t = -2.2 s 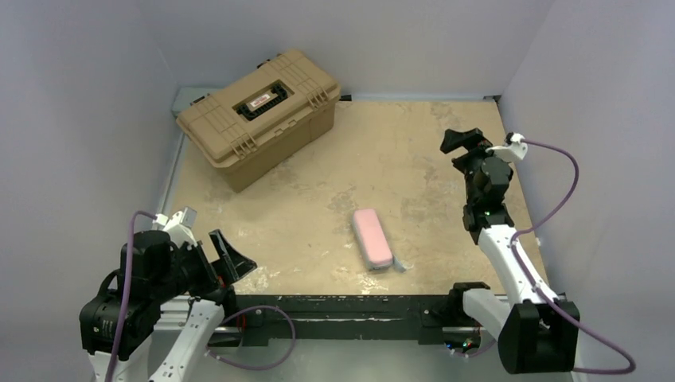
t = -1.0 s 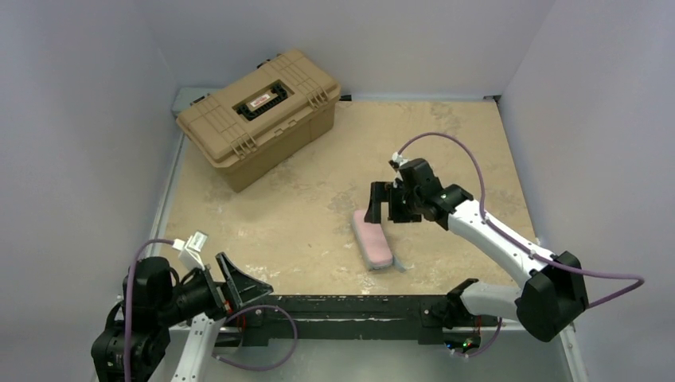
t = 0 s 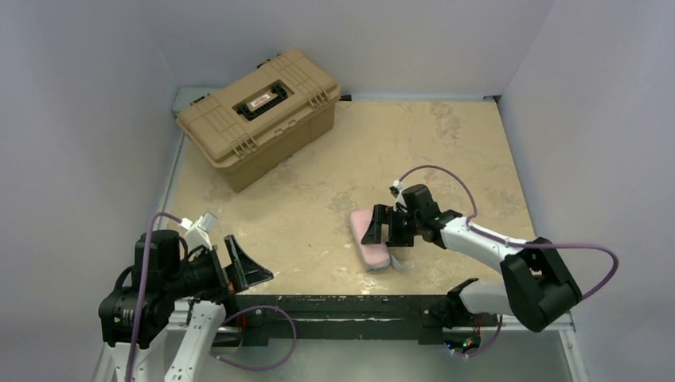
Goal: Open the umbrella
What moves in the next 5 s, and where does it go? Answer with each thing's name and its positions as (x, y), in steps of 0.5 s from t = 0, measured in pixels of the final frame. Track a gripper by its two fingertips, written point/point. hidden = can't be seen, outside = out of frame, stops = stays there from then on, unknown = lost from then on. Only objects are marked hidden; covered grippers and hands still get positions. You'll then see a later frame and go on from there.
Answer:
pink zippered case: (369, 240) (366, 241) (365, 213) (358, 189) (352, 177) (352, 175) (347, 170) (348, 162) (351, 154) (344, 153) (344, 146)
robot's left gripper: (249, 284)/(272, 273) (252, 281)/(274, 267) (255, 247)/(275, 233) (281, 212)/(299, 200) (315, 163)/(335, 153) (330, 156)/(349, 148) (339, 147)/(347, 144) (341, 133)/(346, 129) (345, 128)/(350, 125) (328, 136)/(345, 127) (314, 159)/(334, 153)
robot's right gripper: (363, 241)/(386, 244) (361, 242)/(371, 243) (360, 216)/(370, 216) (353, 191)/(362, 193) (348, 178)/(355, 180) (346, 177)/(352, 180) (346, 177)/(354, 179) (353, 185)/(349, 185) (354, 184)/(349, 183) (346, 182)/(345, 183) (342, 167)/(344, 170)

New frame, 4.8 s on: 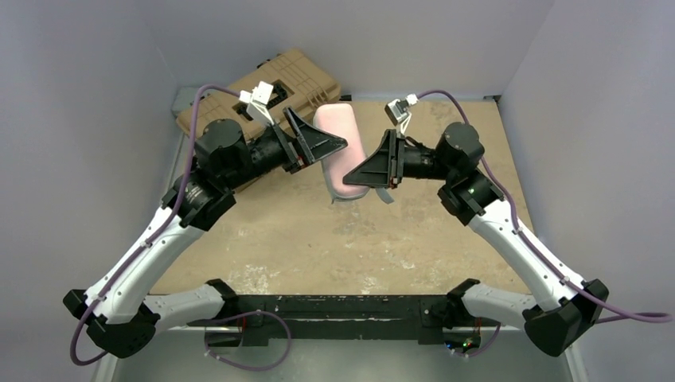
pink zippered case: (341, 151) (350, 139) (376, 170) (377, 178) (367, 166) (365, 160) (363, 158) (364, 158) (365, 158) (362, 161) (362, 172)
robot's left gripper: (329, 149)/(345, 141) (274, 185)/(299, 191) (284, 219)/(311, 225) (309, 212)/(332, 222) (319, 201)/(336, 222) (345, 196)/(353, 217) (354, 193)/(359, 210) (357, 195)/(359, 201) (358, 196)/(359, 197) (352, 196)/(353, 197) (347, 193)/(347, 193)
robot's right gripper: (344, 178)/(344, 179) (346, 159)/(354, 164) (384, 204)/(396, 205) (368, 200)/(380, 202) (361, 185)/(371, 188) (360, 180)/(370, 183) (359, 178)/(369, 181) (359, 179)/(369, 182) (360, 179)/(370, 182) (357, 181)/(367, 184) (359, 193)/(369, 196)

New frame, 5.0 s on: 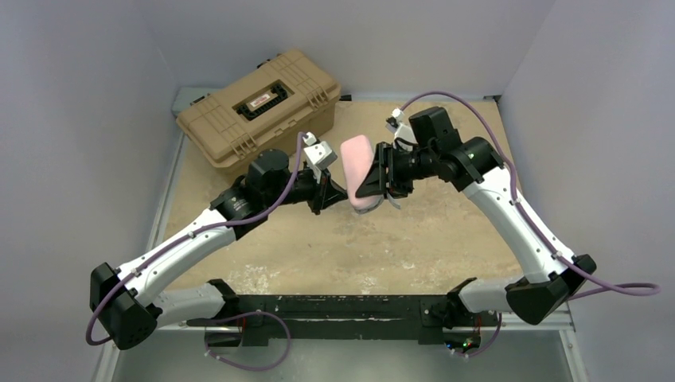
pink zippered case: (362, 173) (362, 182) (363, 190) (362, 197) (361, 206) (355, 212) (347, 215) (340, 217) (334, 215) (340, 215) (347, 215)
robot's left gripper: (346, 193)/(347, 193) (341, 193)/(342, 194) (336, 185)/(336, 185) (331, 175)/(331, 176) (333, 177)/(333, 178) (327, 181)/(328, 182) (325, 174)/(325, 175) (328, 175)/(328, 176) (326, 170)/(326, 171) (331, 175)/(331, 176) (336, 177)/(335, 178)
robot's right gripper: (359, 194)/(369, 196) (361, 202)/(370, 204) (364, 211)/(373, 212) (366, 218)/(374, 218) (366, 231)/(374, 229) (362, 236)/(370, 233) (351, 241)/(358, 237) (347, 243)/(355, 239) (341, 242)/(348, 238) (347, 238)/(356, 234) (354, 235)/(364, 232)

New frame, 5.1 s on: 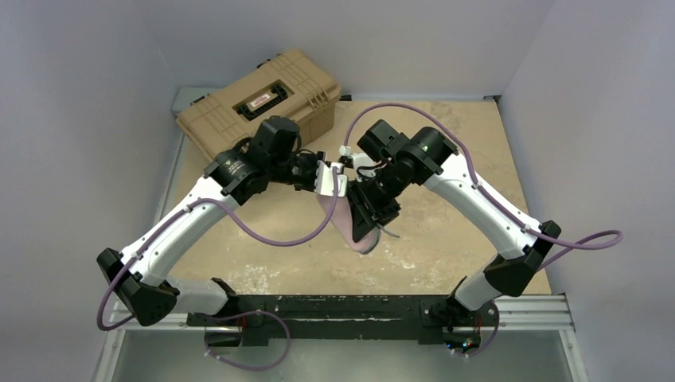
pink zippered case: (348, 215) (353, 219) (354, 215) (360, 209) (355, 214) (347, 213) (364, 216) (384, 209) (384, 209) (374, 198) (365, 187)
robot's left gripper: (337, 178)/(337, 179) (339, 192)/(339, 193) (345, 197)/(345, 199) (329, 180)/(331, 205) (280, 168)/(309, 193) (291, 199)/(320, 212) (283, 196)/(314, 207) (282, 196)/(312, 206) (284, 198)/(313, 208) stops
robot's right gripper: (357, 235)/(367, 232) (365, 238)/(375, 234) (361, 234)/(371, 230) (364, 227)/(375, 224) (353, 228)/(363, 228) (343, 228)/(355, 230) (367, 237)/(397, 235) (357, 208)/(389, 201) (368, 212)/(398, 205) (380, 204)/(391, 202) (379, 211)/(387, 210)

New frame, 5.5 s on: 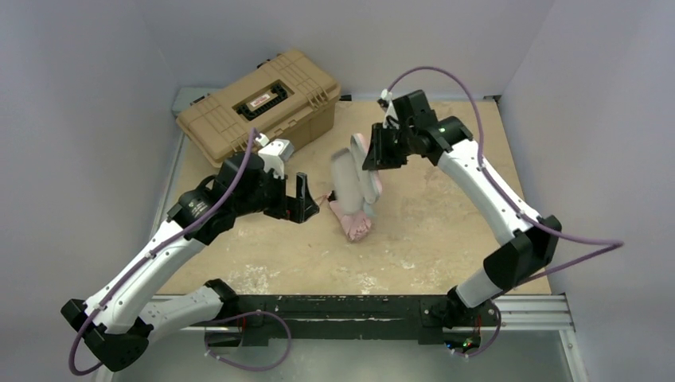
pink zippered case: (355, 175) (361, 160) (374, 154) (380, 152) stops
folded pink umbrella: (350, 214) (350, 214) (350, 214) (350, 214) (350, 214) (350, 214) (351, 213) (364, 203) stops
robot's left gripper: (288, 199)/(318, 208) (291, 199)/(320, 207) (287, 200)/(316, 207) (283, 201)/(313, 208) (273, 207)/(305, 210) (287, 211)/(316, 215) (268, 209)/(299, 212) (273, 209)/(304, 215) (317, 204)/(343, 211) (337, 215)/(360, 222) (343, 218)/(364, 224)
robot's right gripper: (365, 168)/(371, 168) (379, 182)/(383, 183) (395, 176)/(398, 178) (398, 138)/(411, 155) (396, 161)/(412, 172) (356, 216)/(366, 218) (336, 235)/(345, 236) (385, 187)/(397, 190) (379, 198)/(401, 205) (382, 203)/(406, 212) (385, 209)/(408, 219)

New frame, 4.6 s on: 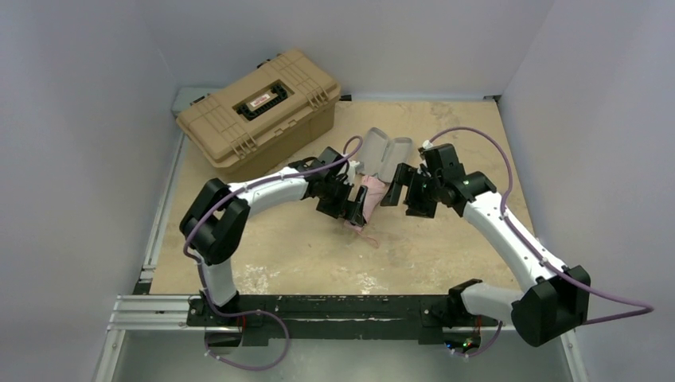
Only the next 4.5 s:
folded pink umbrella: (365, 203) (366, 203) (365, 201) (353, 190) (350, 185) (348, 180) (343, 174) (341, 160) (335, 157) (321, 159)
robot's left gripper: (338, 217)/(361, 224) (344, 218)/(364, 224) (356, 219)/(358, 220) (341, 205)/(343, 206) (342, 203)/(345, 204) (339, 199)/(361, 206) (323, 178)/(330, 183) (341, 168)/(337, 173) (346, 176)/(347, 176) (321, 173)/(328, 176)
robot's right gripper: (383, 203)/(406, 212) (385, 209)/(408, 219) (383, 203)/(403, 212) (366, 179)/(384, 195) (350, 156)/(363, 169) (353, 163)/(355, 165) (344, 146)/(345, 148) (345, 133)/(344, 134) (347, 133)/(345, 135) (348, 137)/(357, 143)

